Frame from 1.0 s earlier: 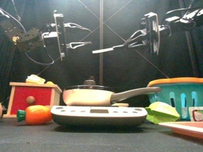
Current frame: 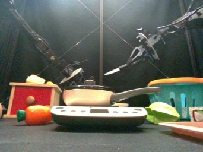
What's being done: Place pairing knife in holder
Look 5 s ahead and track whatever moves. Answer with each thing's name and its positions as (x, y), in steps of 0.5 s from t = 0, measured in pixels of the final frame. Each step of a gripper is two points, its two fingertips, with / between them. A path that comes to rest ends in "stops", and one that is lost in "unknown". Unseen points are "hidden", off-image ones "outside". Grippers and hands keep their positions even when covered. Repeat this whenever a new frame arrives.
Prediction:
paring knife with black handle: (118, 69) (116, 76) (117, 79) (118, 72) (118, 71) (116, 74) (115, 76) (113, 78) (112, 80) (111, 81) (108, 82)
left gripper: (88, 93)/(78, 99) (88, 94)/(79, 100) (89, 95)/(81, 100) (90, 93)/(81, 99) (90, 91)/(82, 98) (90, 90)/(82, 97) stops
right gripper: (126, 64)/(128, 66) (124, 70)/(126, 72) (125, 73)/(127, 75) (126, 66)/(127, 68) (125, 64)/(127, 66) (124, 66)/(126, 68) (123, 69)/(125, 70) (122, 71)/(123, 72) (120, 72)/(122, 73) (119, 73)/(121, 74) (116, 74)/(118, 76)

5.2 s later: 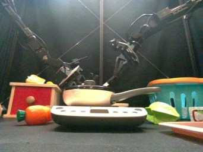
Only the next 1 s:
paring knife with black handle: (106, 83) (104, 83) (99, 88)
right gripper: (114, 75)/(116, 76) (110, 74)/(112, 75) (104, 71)/(109, 75)

